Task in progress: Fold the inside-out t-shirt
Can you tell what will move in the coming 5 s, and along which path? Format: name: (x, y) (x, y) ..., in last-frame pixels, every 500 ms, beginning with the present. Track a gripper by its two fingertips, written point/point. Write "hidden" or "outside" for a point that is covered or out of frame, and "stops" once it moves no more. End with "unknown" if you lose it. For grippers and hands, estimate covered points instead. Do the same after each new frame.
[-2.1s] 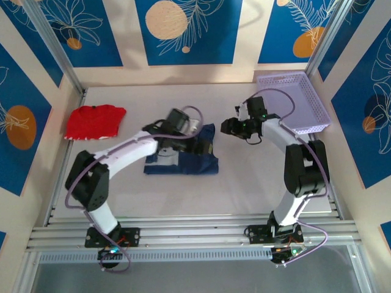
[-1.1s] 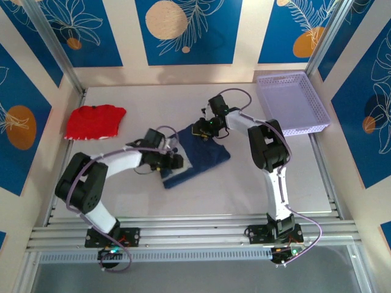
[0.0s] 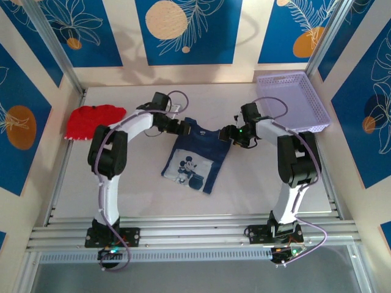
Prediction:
navy Mickey Mouse t-shirt: (197, 156) (197, 156) (197, 156) (196, 152) (194, 148) (194, 148) (195, 145) (198, 139) (197, 106) (192, 117) (194, 128)
robot's left gripper: (173, 129)/(187, 131) (183, 125)/(192, 126) (190, 126)/(193, 126) (187, 123)/(187, 123) (184, 118)/(184, 118) (184, 120)/(184, 120) (183, 120)/(183, 120) (182, 116)/(182, 116) (178, 78)/(178, 78) (172, 98)/(172, 98) (181, 150)/(181, 150)
robot's right gripper: (222, 138)/(234, 142) (220, 132)/(230, 136) (221, 133)/(223, 134) (220, 126)/(220, 126) (220, 122)/(229, 125) (213, 127)/(223, 130) (214, 128)/(214, 128) (214, 116)/(214, 117) (212, 80)/(212, 80) (208, 103)/(208, 103) (213, 145)/(213, 145)

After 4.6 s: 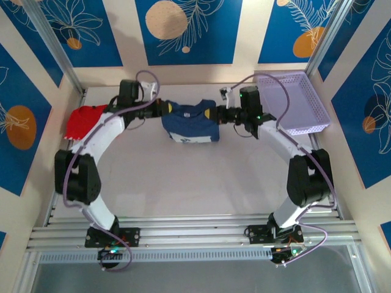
navy Mickey Mouse t-shirt: (191, 121) (194, 130) (197, 139) (200, 144) (201, 143) (204, 143) (170, 132) (122, 118) (101, 116) (93, 121) (92, 121)
robot's left gripper: (171, 108)/(171, 108) (180, 152)/(180, 152) (178, 137)/(178, 137) (175, 133)/(182, 132) (170, 144)/(184, 140) (192, 141)/(196, 141) (164, 128)/(165, 128) (112, 108)/(113, 108) (92, 99)/(93, 99) (70, 105)/(89, 107) (94, 140)/(117, 134)
robot's right gripper: (207, 112)/(207, 112) (214, 147)/(214, 147) (216, 136)/(217, 136) (214, 131)/(218, 132) (219, 125)/(230, 127) (220, 134)/(230, 137) (223, 130)/(233, 133) (216, 134)/(226, 136) (215, 135)/(225, 136) (217, 138)/(229, 138) (239, 137)/(261, 135)

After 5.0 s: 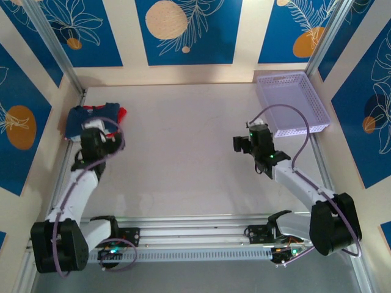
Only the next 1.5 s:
robot's left gripper: (95, 141)/(117, 135) (110, 145)/(131, 144) (115, 140)/(136, 140) (115, 139)/(136, 140)
robot's right gripper: (239, 138)/(262, 135) (250, 138)/(271, 138) (247, 137)/(267, 136) (246, 137)/(266, 136)

